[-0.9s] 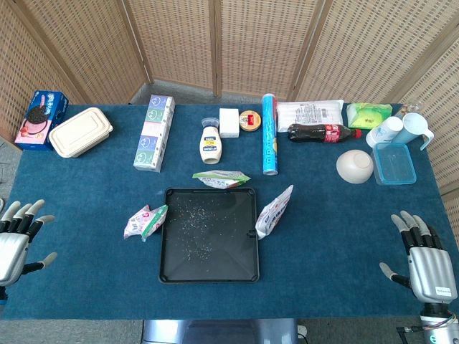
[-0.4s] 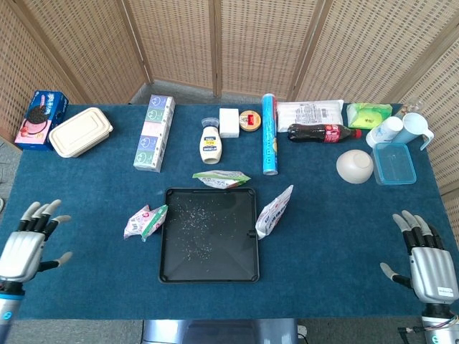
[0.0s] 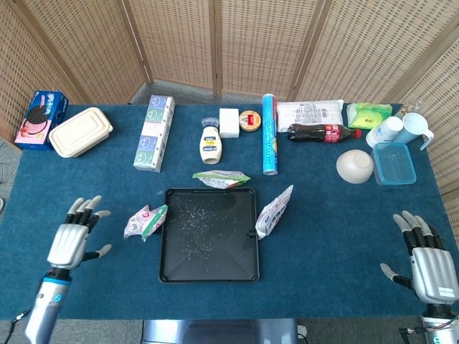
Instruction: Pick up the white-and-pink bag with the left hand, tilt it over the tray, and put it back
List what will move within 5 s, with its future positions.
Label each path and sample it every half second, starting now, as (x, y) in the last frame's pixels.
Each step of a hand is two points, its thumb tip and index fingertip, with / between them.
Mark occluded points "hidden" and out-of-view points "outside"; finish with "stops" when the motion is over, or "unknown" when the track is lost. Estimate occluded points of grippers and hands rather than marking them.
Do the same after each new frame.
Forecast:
white-and-pink bag: (146, 222) (146, 222) (146, 222) (146, 230) (143, 228) (144, 231) (152, 241) (150, 233) (151, 218) (159, 211) (163, 215)
left robot hand: (110, 246)/(110, 213) (126, 248)/(127, 208) (138, 244)/(139, 207) (137, 244)/(137, 212) (134, 240)/(135, 208) (134, 241)/(143, 210) (141, 242)/(159, 218) (139, 222)/(158, 206) (136, 186)/(156, 182) (144, 179)/(163, 177) (140, 185)/(159, 181)

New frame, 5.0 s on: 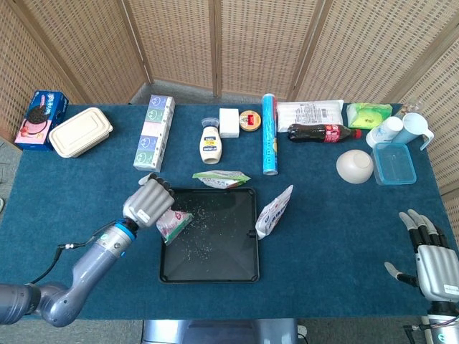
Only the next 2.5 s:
white-and-pink bag: (164, 215) (153, 216) (136, 217) (145, 218) (145, 225) (145, 228)
left robot hand: (140, 183)/(159, 180) (140, 224)/(150, 196) (125, 227)/(133, 200) (138, 226)/(146, 198) (130, 231)/(140, 187) (103, 226)/(107, 181)
right robot hand: (386, 263)/(400, 213) (382, 264)/(394, 214) stops

